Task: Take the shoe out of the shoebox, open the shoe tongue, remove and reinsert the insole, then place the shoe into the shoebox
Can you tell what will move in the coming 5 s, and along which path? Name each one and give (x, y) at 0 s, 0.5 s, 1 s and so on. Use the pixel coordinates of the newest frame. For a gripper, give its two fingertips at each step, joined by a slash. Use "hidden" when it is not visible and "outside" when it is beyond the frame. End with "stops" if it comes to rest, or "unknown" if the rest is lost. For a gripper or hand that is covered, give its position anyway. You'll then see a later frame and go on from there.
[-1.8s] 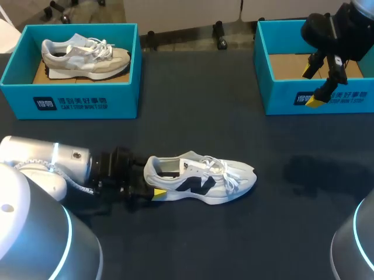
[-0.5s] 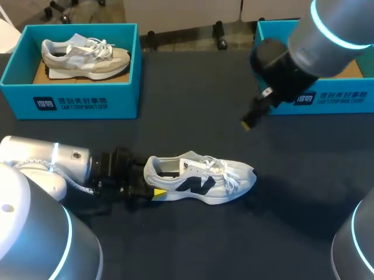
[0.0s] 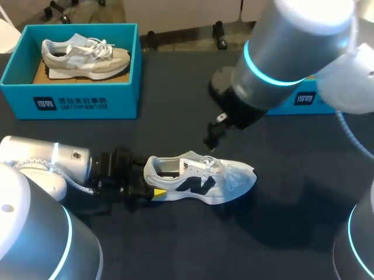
robot's right gripper: (212, 147)/(240, 128) (187, 158)/(216, 142) (177, 168)/(206, 153) (175, 165)/(205, 151) (175, 159)/(209, 156) (170, 164)/(204, 162) (169, 164)/(202, 162) (169, 165)/(202, 162) (171, 171)/(203, 166) (173, 177)/(203, 170) (184, 175)/(213, 166)

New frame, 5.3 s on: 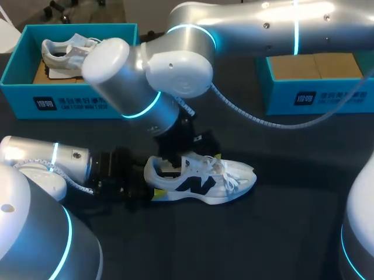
robot's right gripper: (189, 169)/(218, 159) (204, 161)/(218, 156) (222, 155)/(223, 155) (232, 160)/(233, 160) (230, 167)/(246, 165) (217, 155)/(248, 150) (193, 141)/(225, 133) (176, 147)/(197, 132) (177, 148)/(178, 147) (181, 147)/(181, 147) (177, 153)/(177, 153)

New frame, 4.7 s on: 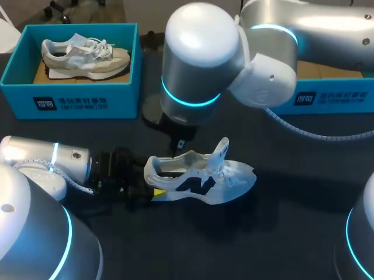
robot's right gripper: (177, 148)/(177, 148) (177, 153)/(177, 153) (180, 163)/(180, 163) (181, 166)/(181, 166) (185, 172)/(185, 172) (185, 175)/(185, 175) (184, 179)/(185, 171) (181, 187)/(183, 177) (182, 186)/(182, 184) (186, 184)/(186, 183) (188, 175)/(189, 173)

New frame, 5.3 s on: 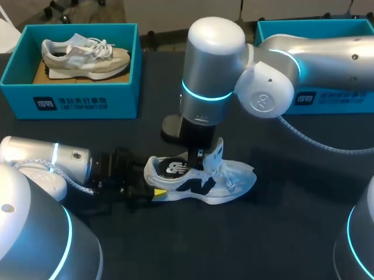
black insole: (202, 174) (194, 173) (186, 171) (180, 171) (180, 170) (179, 170) (180, 169) (180, 169) (178, 167) (173, 163) (170, 154)
robot's right gripper: (191, 170)/(192, 169) (186, 166)/(186, 164) (175, 165)/(175, 164) (162, 166)/(162, 164) (168, 166)/(169, 147) (173, 162)/(171, 146) (173, 168)/(171, 157) (169, 172)/(168, 163) (169, 172)/(168, 167) (160, 162)/(160, 162) (152, 142)/(152, 141)

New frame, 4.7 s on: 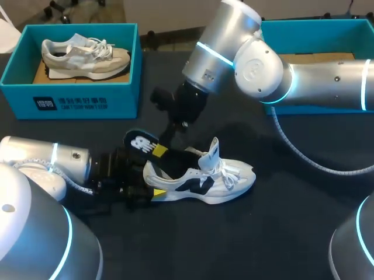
black insole: (171, 161) (169, 149) (168, 138) (167, 126) (166, 108) (170, 78) (182, 61) (195, 64) (207, 67) (218, 65) (245, 53)
robot's right gripper: (156, 155)/(156, 155) (150, 132)/(150, 132) (147, 111)/(148, 111) (149, 114)/(149, 113) (148, 94)/(148, 93) (155, 60)/(155, 60) (169, 40)/(169, 40) (184, 42)/(184, 42) (197, 48)/(197, 48) (201, 44)/(201, 43) (233, 28)/(233, 29)

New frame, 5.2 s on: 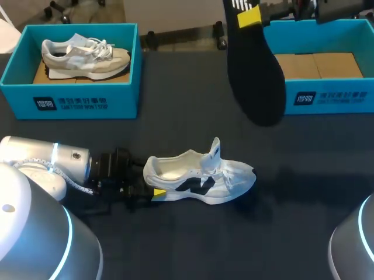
black insole: (254, 49) (254, 63) (254, 77) (251, 90) (248, 96) stops
robot's left gripper: (164, 170)/(165, 191) (164, 170)/(165, 191) (164, 170)/(165, 191) (164, 170)/(165, 191) (164, 170)/(165, 191) (164, 170)/(165, 191) (159, 166)/(160, 191) (159, 164)/(160, 190) (157, 162)/(159, 187) (159, 159)/(161, 184) (162, 156)/(163, 181)
robot's right gripper: (239, 23)/(239, 23) (239, 28)/(239, 29) (241, 49)/(241, 49) (235, 64)/(236, 64) (234, 66)/(234, 66) (236, 68)/(236, 68) stops

